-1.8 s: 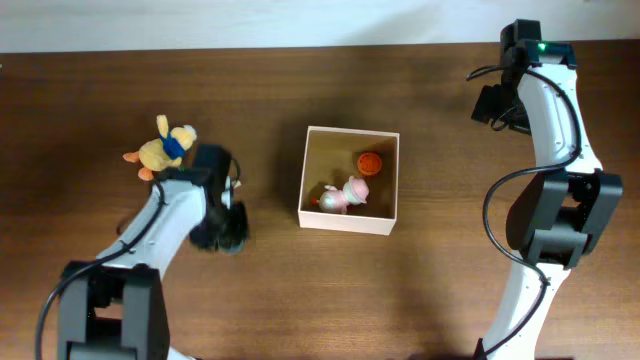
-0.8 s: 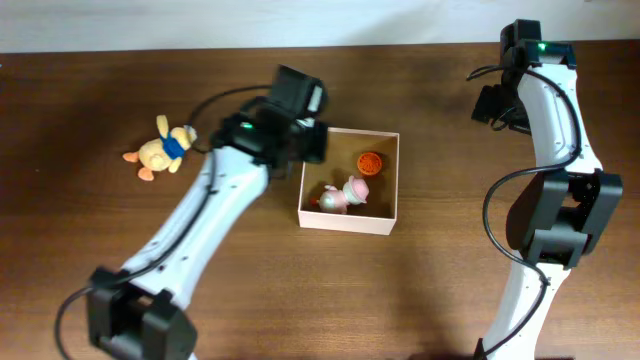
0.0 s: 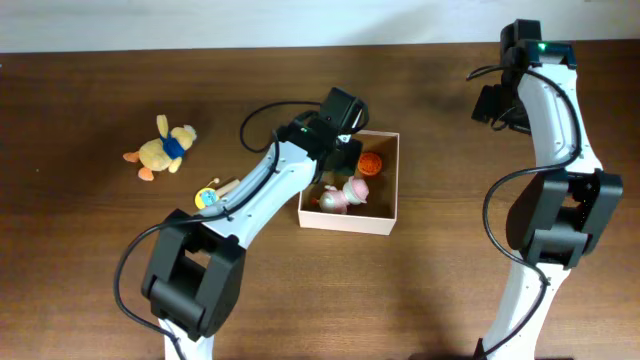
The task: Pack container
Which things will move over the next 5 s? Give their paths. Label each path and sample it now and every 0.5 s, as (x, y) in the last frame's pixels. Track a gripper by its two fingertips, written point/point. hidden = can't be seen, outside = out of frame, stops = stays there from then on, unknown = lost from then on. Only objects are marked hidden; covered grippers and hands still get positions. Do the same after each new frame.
robot's left gripper: (330, 150)/(352, 157) (344, 158)/(365, 166) (337, 158)/(358, 165) (334, 159)/(358, 168) (328, 155)/(366, 169) (331, 145)/(370, 160) (319, 160)/(354, 175) (326, 165)/(341, 172) (324, 178)/(336, 183) (326, 181)/(337, 186) (332, 174)/(343, 179)

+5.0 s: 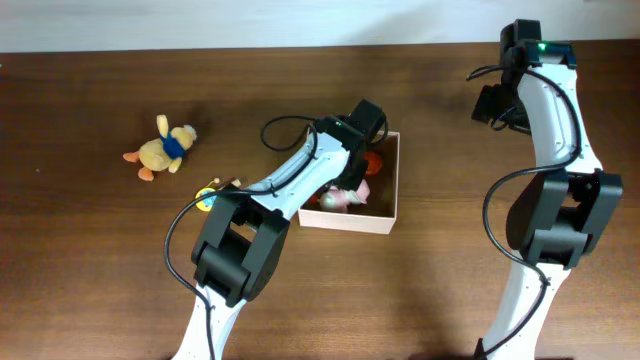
robot's left gripper: (332, 174)/(343, 179) (334, 174)/(341, 178) (333, 153)/(352, 161) (270, 137)/(297, 145) (206, 170)/(238, 176) (227, 183)/(252, 200) (233, 174)/(255, 193) (219, 175)/(241, 193) (228, 187)/(236, 194) (232, 197)/(240, 204) (236, 197)/(238, 200)

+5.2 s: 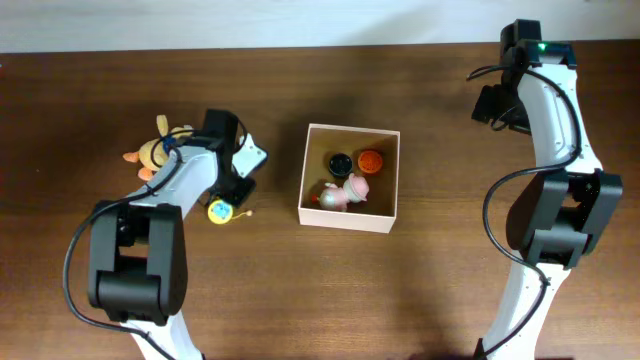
yellow rattle drum with wooden handle: (224, 203) (253, 139) (308, 112) (334, 141) (332, 154) (330, 165) (326, 172) (314, 176) (306, 177) stops
pale pink cardboard box: (349, 178) (349, 178) (349, 178) (349, 178) (349, 178) (349, 178) (349, 178) (341, 177) (336, 176) stops
robot's left gripper: (236, 192)/(239, 194) (254, 109)/(258, 111) (327, 89)/(332, 91) (341, 107)/(346, 109) (338, 132)/(342, 134) (330, 147)/(335, 149) (324, 151)/(328, 152) (311, 154)/(332, 160) (300, 150)/(337, 159) (316, 133)/(355, 141) (303, 114)/(348, 124)

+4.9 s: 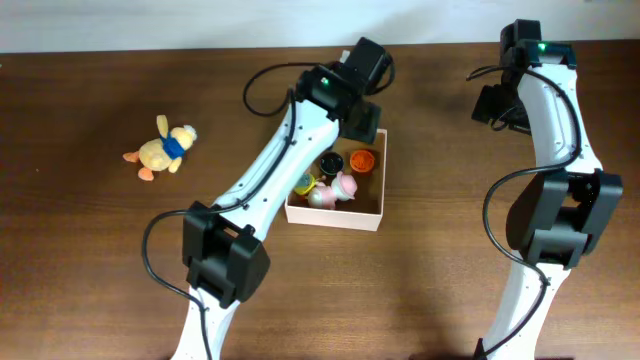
yellow plush duck with blue vest: (162, 150) (162, 150) (162, 151) (163, 152) (167, 155) (192, 142) (238, 145) (287, 153) (337, 161) (340, 165) (337, 168)
robot's left gripper: (319, 116)/(360, 126) (191, 112)/(239, 109) (152, 147)/(197, 139) (145, 160)/(180, 153) (164, 158)/(165, 158) (186, 147)/(187, 147) (261, 105)/(262, 105) (328, 125)/(329, 126) (344, 156)/(344, 157) (331, 159)/(332, 159) (329, 166)/(330, 166)

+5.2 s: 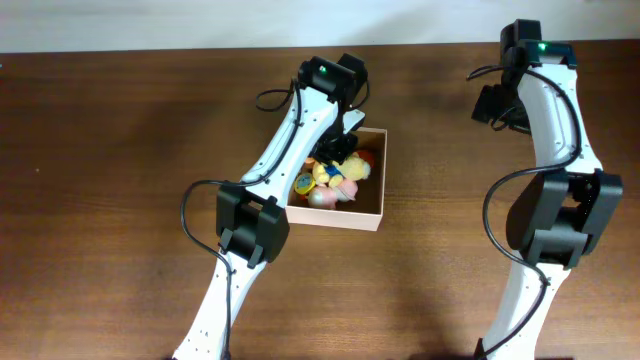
yellow rattle drum with wooden handle: (305, 176) (314, 182) stops
yellow plush duck with blue vest: (337, 169) (352, 180) (358, 183) (357, 182) (358, 177) (359, 173) stops
pink toy figure: (331, 192) (341, 200) (344, 202) (342, 201) stops
robot's left gripper: (329, 166)/(330, 166) (349, 177)/(350, 177) (334, 167)/(369, 190) (333, 167)/(370, 191) (328, 156)/(367, 180) (329, 142)/(369, 168) (331, 139)/(370, 164) (325, 154)/(362, 178) (325, 157)/(363, 181) (338, 137)/(376, 160) (352, 155)/(357, 158)

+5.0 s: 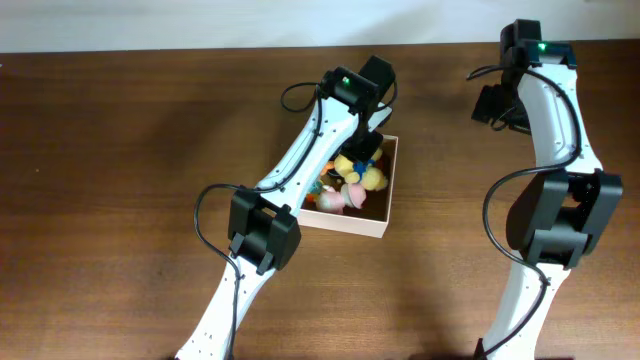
black round disc: (338, 172) hidden hidden (325, 176) (325, 176) hidden hidden hidden hidden hidden hidden
yellow plush duck with blue vest: (357, 169) (346, 185) (346, 187) (349, 168) (349, 167) (340, 178) (331, 189) (322, 200) (323, 200) stops
pale pink cardboard box: (345, 182) (334, 190) stops
pink toy figure: (340, 198) (328, 210) stops
robot's left gripper: (352, 155)/(357, 158) (343, 171)/(347, 173) (343, 174)/(347, 176) (344, 150)/(348, 152) (341, 149)/(346, 151) (319, 163)/(323, 165) (326, 168)/(331, 170) (318, 186)/(322, 188) (318, 186)/(322, 188) (304, 181)/(336, 194) (309, 170)/(346, 185)

